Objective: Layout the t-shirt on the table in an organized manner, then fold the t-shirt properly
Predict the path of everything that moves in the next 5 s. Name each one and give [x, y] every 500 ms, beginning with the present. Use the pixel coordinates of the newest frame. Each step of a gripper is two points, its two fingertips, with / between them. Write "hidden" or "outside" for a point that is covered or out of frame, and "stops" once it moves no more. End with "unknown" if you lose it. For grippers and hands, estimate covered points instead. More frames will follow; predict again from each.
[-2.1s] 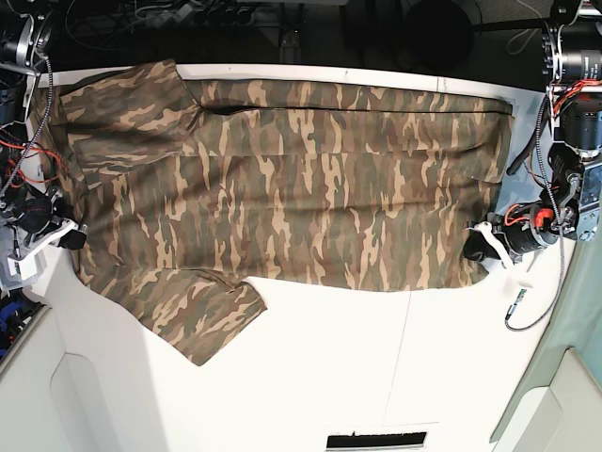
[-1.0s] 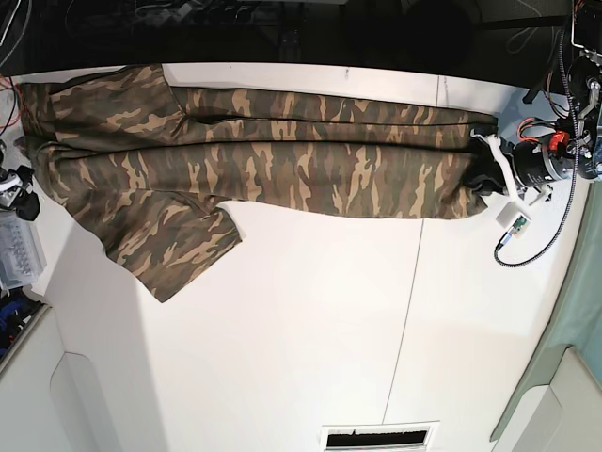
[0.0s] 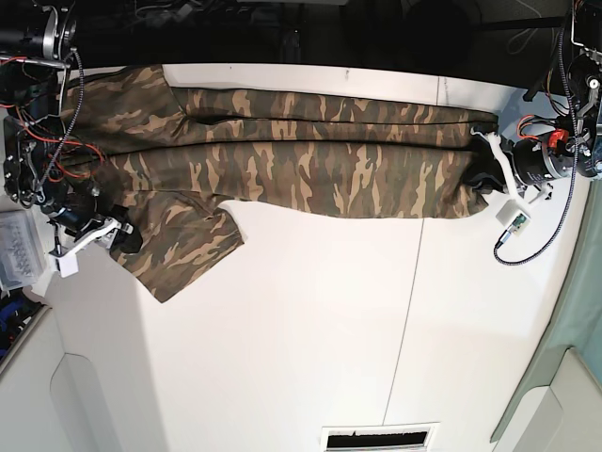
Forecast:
camouflage t-shirt: [243, 159] [246, 150] [249, 140] [252, 131] [253, 130] [255, 129] [255, 130] [244, 131] [217, 133] [183, 137] [191, 138]
robot's left gripper: [463, 182]/[461, 181] [465, 193]/[464, 192] [474, 210]/[473, 209] [482, 154]/[465, 137] [535, 189]/[512, 182] [511, 148]/[483, 146] [502, 139]/[473, 138] [453, 131]/[430, 126] [459, 169]/[455, 168] [295, 170]/[290, 166] [239, 152]/[211, 128]
robot's right gripper: [139, 245]/[119, 239] [117, 259]/[116, 259] [77, 181]/[76, 181] [100, 107]/[86, 106] [69, 152]/[68, 152] [112, 122]/[112, 122] [120, 128]/[120, 128] [121, 127]/[120, 127] [121, 127]/[121, 127] [121, 127]/[121, 127] [129, 130]/[112, 128]

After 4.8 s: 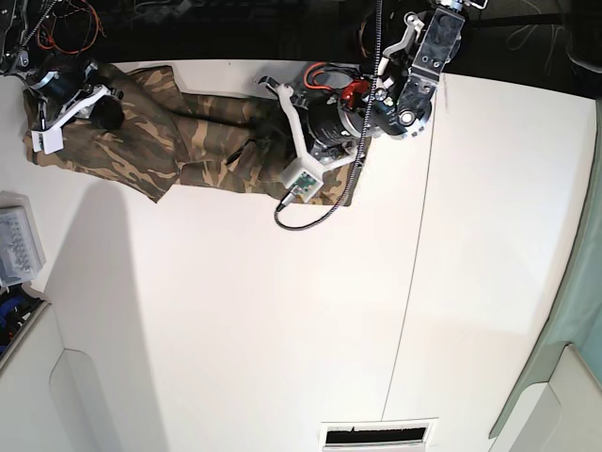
camouflage t-shirt: [191, 138] [191, 138] [191, 138] [191, 137] [186, 134] [184, 134] [183, 135] [181, 136] [182, 139] [164, 151] [202, 155]
robot's left gripper: [269, 154]/[245, 134] [220, 158]/[191, 133] [226, 157]/[197, 132] [227, 168]/[197, 142] [248, 192]/[216, 167] [321, 202]/[302, 190] [381, 200]/[361, 190] [381, 195]/[361, 185] [381, 192]/[361, 182] [411, 182]/[392, 175] [378, 163]/[360, 155]
robot's right gripper: [125, 127]/[119, 127] [52, 155]/[35, 152] [26, 153]/[7, 140] [55, 139]/[31, 129] [44, 128]/[41, 127] [41, 133]/[39, 133] [43, 150]/[22, 142] [37, 146]/[13, 134] [41, 147]/[37, 144] [13, 181]/[11, 180] [67, 232]/[65, 232]

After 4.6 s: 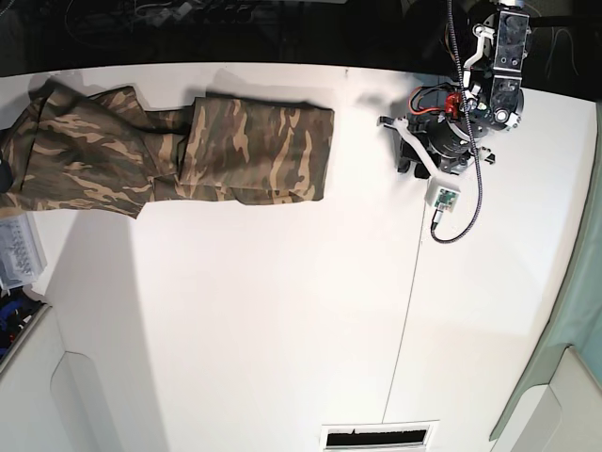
camouflage t-shirt: [160, 153] [213, 156] [266, 158] [265, 157] [263, 155] [262, 159] [272, 182] [277, 196] [278, 199] [287, 201] [293, 194]
robot's left gripper: [408, 173]/[389, 167] [375, 162]/[357, 155] [376, 162]/[357, 155] [392, 162]/[374, 153] [395, 180]/[378, 166] [281, 150]/[267, 138] [329, 156]/[319, 146] [336, 226]/[327, 216] [333, 251]/[322, 240] [299, 191]/[289, 181] [322, 202]/[312, 192]
robot's right gripper: [6, 192]/[5, 191] [114, 233]/[112, 232] [318, 191]/[291, 199] [321, 193]/[294, 202] [142, 244]/[142, 244] [174, 217]/[174, 217] [195, 177]/[195, 177] [213, 161]/[213, 161] [152, 235]/[152, 235] [204, 222]/[204, 222] [248, 168]/[248, 168]

